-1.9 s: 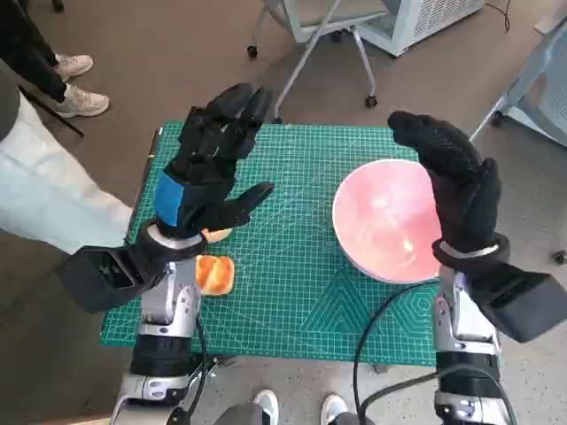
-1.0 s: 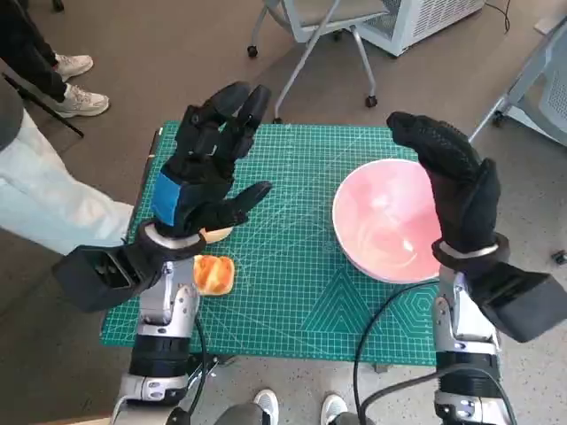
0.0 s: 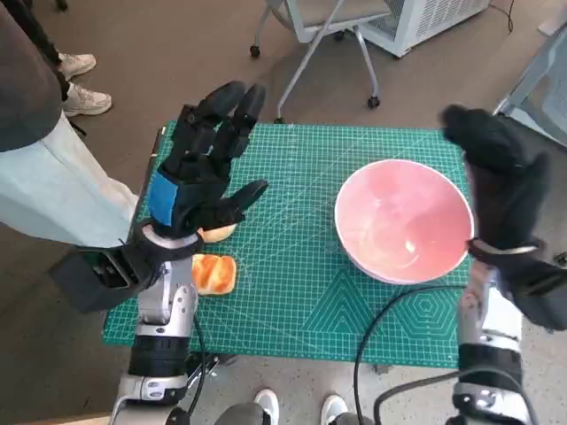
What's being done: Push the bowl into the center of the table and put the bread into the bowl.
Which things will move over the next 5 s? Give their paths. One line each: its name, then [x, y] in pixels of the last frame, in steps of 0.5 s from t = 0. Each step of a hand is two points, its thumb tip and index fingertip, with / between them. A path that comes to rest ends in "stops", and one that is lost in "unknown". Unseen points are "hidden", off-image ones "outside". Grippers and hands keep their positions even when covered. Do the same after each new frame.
pink bowl: [400, 220] [400, 220] [400, 220] [400, 220] [384, 215] [357, 215] [333, 216] [315, 217] [310, 218] stops
hand on the left: [266, 182]/[261, 87] [264, 182]/[259, 88] [263, 182]/[256, 88] [262, 182]/[253, 87] [253, 186]/[242, 89] [242, 190]/[229, 92] [237, 193]/[220, 97] [235, 195]/[216, 100] [236, 197]/[218, 102] [238, 196]/[221, 102] [252, 193]/[239, 96]
hand on the right: [542, 155]/[447, 112] [565, 168]/[530, 121] [565, 182]/[529, 163] [526, 184]/[488, 174] [492, 174]/[454, 167] [461, 162]/[422, 157] [436, 153]/[397, 150] [419, 145]/[380, 143] [423, 134]/[383, 131] [445, 115]/[397, 105] [455, 121]/[382, 94]

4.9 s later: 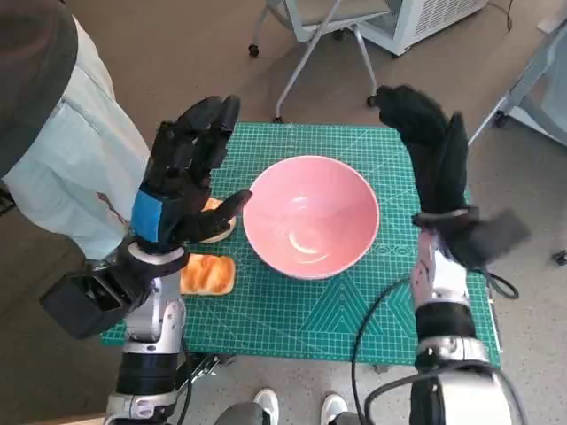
hand on the left: [250, 193]/[235, 97] [262, 191]/[254, 92] [216, 229]/[232, 131] [170, 268]/[209, 169] [165, 285]/[210, 194] [170, 298]/[216, 216] [175, 308]/[221, 235] [179, 307]/[224, 244] [182, 306]/[227, 253] [185, 306]/[227, 261] [188, 307]/[223, 269]
hand on the right: [457, 113]/[387, 89] [447, 150]/[361, 116] [457, 148]/[367, 114] [467, 147]/[373, 113] [470, 147]/[376, 112] stops

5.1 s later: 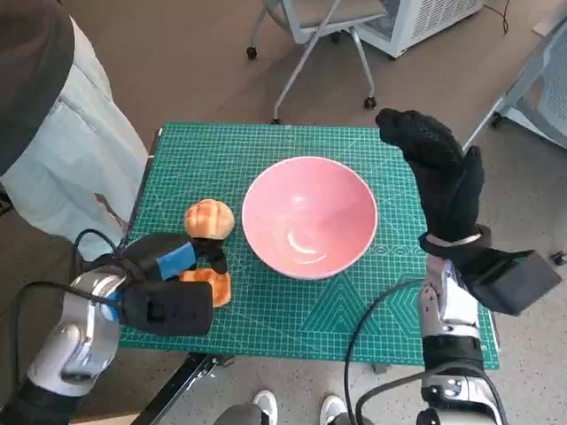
hand on the left: [189, 307]/[222, 270] [189, 306]/[222, 270] [190, 304]/[222, 270] [191, 303]/[222, 270] [191, 303]/[222, 270] [193, 301]/[223, 269] [196, 299]/[225, 268] [195, 299]/[225, 269] [192, 301]/[223, 272] [189, 302]/[219, 277] [200, 267]/[223, 255]

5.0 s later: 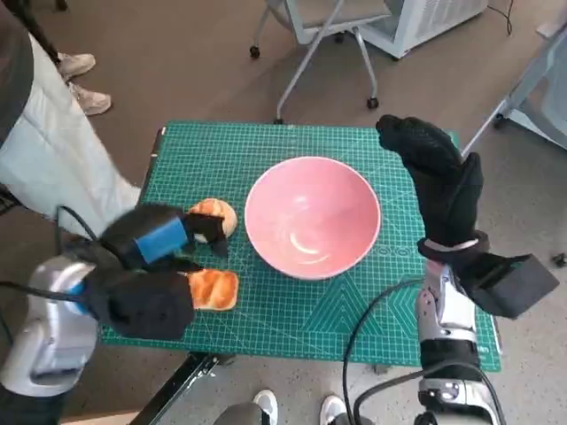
hand on the left: [200, 267]/[223, 255] [203, 221]/[227, 206] [196, 247]/[235, 212] [184, 284]/[239, 219] [175, 315]/[239, 229] [181, 314]/[243, 236] [187, 313]/[245, 244] [191, 315]/[241, 253] [196, 317]/[237, 262] [198, 316]/[236, 278] [198, 312]/[234, 277]
hand on the right: [474, 154]/[380, 121] [477, 154]/[382, 121] [481, 160]/[386, 126] [482, 164]/[389, 129] stops

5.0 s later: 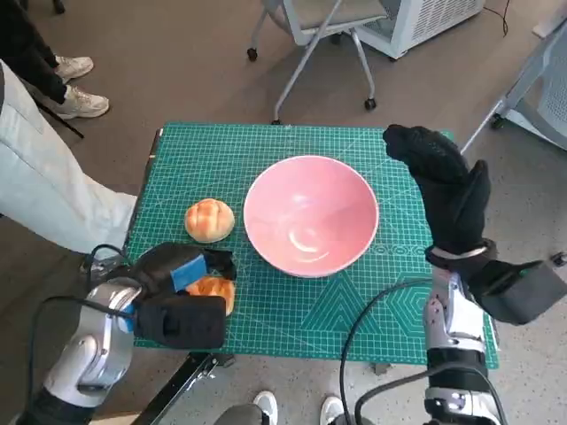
oblong bread loaf: [198, 292] [198, 282] [203, 248] [208, 214] [229, 202] [261, 205] [294, 209] [307, 220] [313, 226] [322, 220] [324, 219]
hand on the left: [198, 312]/[234, 277] [196, 300]/[235, 267] [202, 270]/[243, 228] [208, 239]/[250, 189] [227, 222]/[272, 170] [254, 214]/[303, 164] [281, 207]/[335, 157] [291, 204]/[348, 140] [265, 199]/[321, 113] [219, 199]/[269, 105] [196, 217]/[245, 134]
hand on the right: [481, 162]/[387, 131] [481, 162]/[387, 132] [481, 162]/[387, 132] [481, 163]/[387, 133] [485, 164]/[391, 133] [491, 165]/[396, 132] [498, 166]/[402, 132] [500, 167]/[404, 132] [502, 168]/[406, 132] [508, 169]/[409, 133] [513, 171]/[414, 135]

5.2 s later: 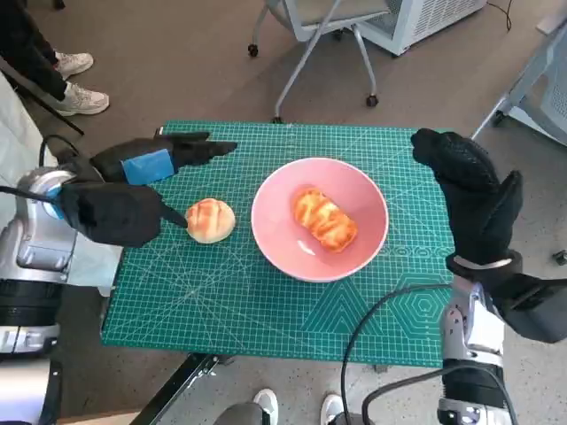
round bread bun: [210, 220] [210, 220] [210, 220] [210, 220] [208, 220] [204, 188] [208, 166] [245, 181] [277, 199] [288, 225] [299, 251]
hand on the left: [187, 224]/[236, 145] [195, 234]/[239, 163] [193, 243]/[231, 180] [201, 251]/[234, 196] [199, 242]/[231, 206] [194, 211]/[228, 172] [196, 189]/[234, 148] [227, 202]/[274, 165] [253, 215]/[308, 178] [262, 224]/[321, 178] [270, 233]/[334, 177]
hand on the right: [516, 173]/[415, 135] [517, 174]/[416, 136] [519, 176]/[419, 140] [515, 175]/[416, 140] [514, 174]/[415, 140] [512, 175]/[414, 141] [510, 176]/[412, 142] [507, 176]/[409, 143] [504, 177]/[406, 144] [506, 179]/[408, 144] [508, 181]/[410, 145]

